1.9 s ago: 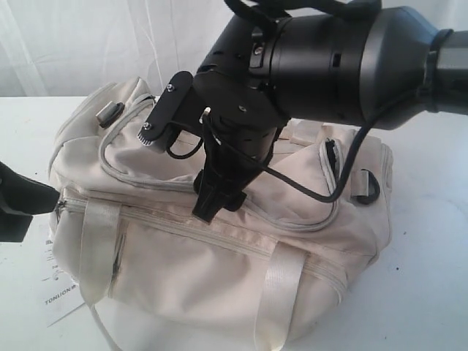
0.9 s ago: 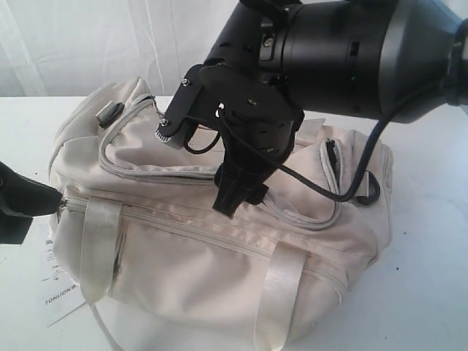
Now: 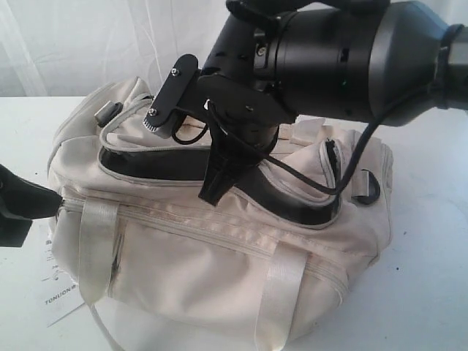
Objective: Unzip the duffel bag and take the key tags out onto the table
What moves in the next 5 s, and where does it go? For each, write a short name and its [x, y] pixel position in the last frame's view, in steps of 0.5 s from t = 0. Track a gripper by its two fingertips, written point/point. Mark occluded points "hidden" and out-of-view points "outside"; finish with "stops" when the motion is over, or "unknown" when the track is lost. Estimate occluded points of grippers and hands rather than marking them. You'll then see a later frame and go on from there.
beige duffel bag: [215, 217] [216, 207] [217, 196] [217, 199] [217, 203] stops
robot's left gripper: [57, 202]/[59, 203] [58, 202]/[61, 203] [62, 202]/[64, 203] [62, 204]/[64, 205] [69, 206]/[72, 207] [70, 205]/[73, 207] [69, 196]/[71, 198] [69, 195]/[71, 197] [72, 194]/[74, 195] stops
robot's right gripper: [240, 156]/[242, 153] [237, 68]/[239, 65] [269, 41]/[271, 39] [276, 89]/[279, 88] [286, 40]/[319, 33] [239, 113]/[240, 113] [191, 230]/[191, 230] [174, 272]/[174, 272] [185, 160]/[215, 142] [191, 193]/[234, 174] [203, 210]/[227, 199]

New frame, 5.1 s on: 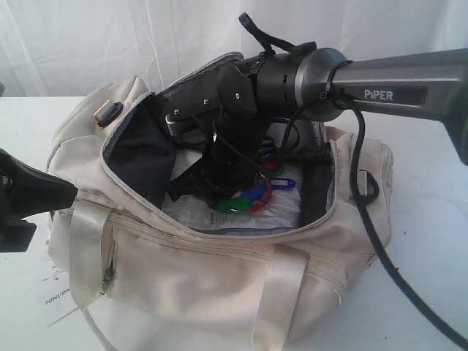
ring of colourful key tags: [243, 185] [221, 181] [213, 171] [230, 148] [257, 129] [339, 185] [390, 234] [398, 248] [377, 254] [382, 250] [430, 292]
robot's right gripper: [210, 208]/[222, 203] [207, 172]/[218, 168] [203, 135]/[216, 130] [222, 111]/[235, 106] [250, 89]/[264, 82] [331, 112]/[347, 103] [467, 192]/outside [329, 223]/[343, 216] [290, 228]/[301, 222] [360, 206]/[375, 199] [449, 248]/[467, 241]

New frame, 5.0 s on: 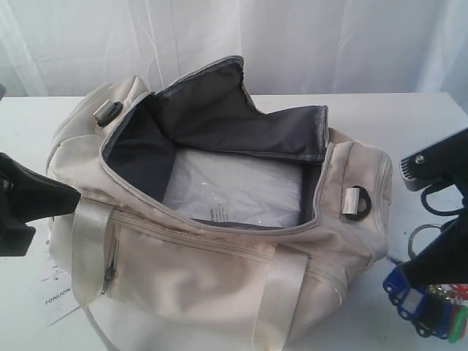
beige duffel bag: [216, 207] [216, 207] [215, 207] [201, 201] [184, 193] stops
ring of colourful key tags: [430, 292] [409, 290] [405, 303] [387, 285] [363, 266] stops
robot's left gripper: [76, 198]/[78, 200] [76, 199]/[79, 200] [78, 198]/[80, 199] [78, 198]/[81, 199] [78, 198]/[81, 199] [78, 198]/[81, 199] [77, 196]/[79, 198] [74, 207]/[76, 209] [74, 207]/[76, 209] [67, 202]/[69, 204] outside
robot's right gripper: [449, 248]/[467, 241] [445, 259]/[462, 252] [380, 279]/[393, 272] [323, 252]/[336, 246] [312, 237]/[346, 222] [307, 204]/[330, 195] [320, 237]/[320, 237] stops

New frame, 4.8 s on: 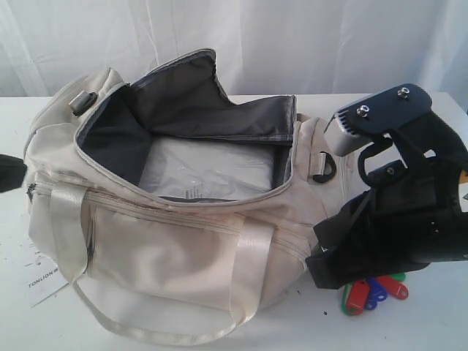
robot's left gripper: [18, 169]/[21, 172] outside outside outside outside outside outside outside stops

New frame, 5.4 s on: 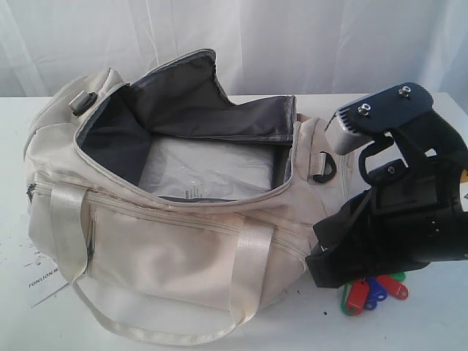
robot's right gripper: [319, 236]/[319, 236] [319, 236]/[319, 236] [320, 234]/[320, 234] [386, 182]/[386, 182] outside outside outside outside outside outside outside

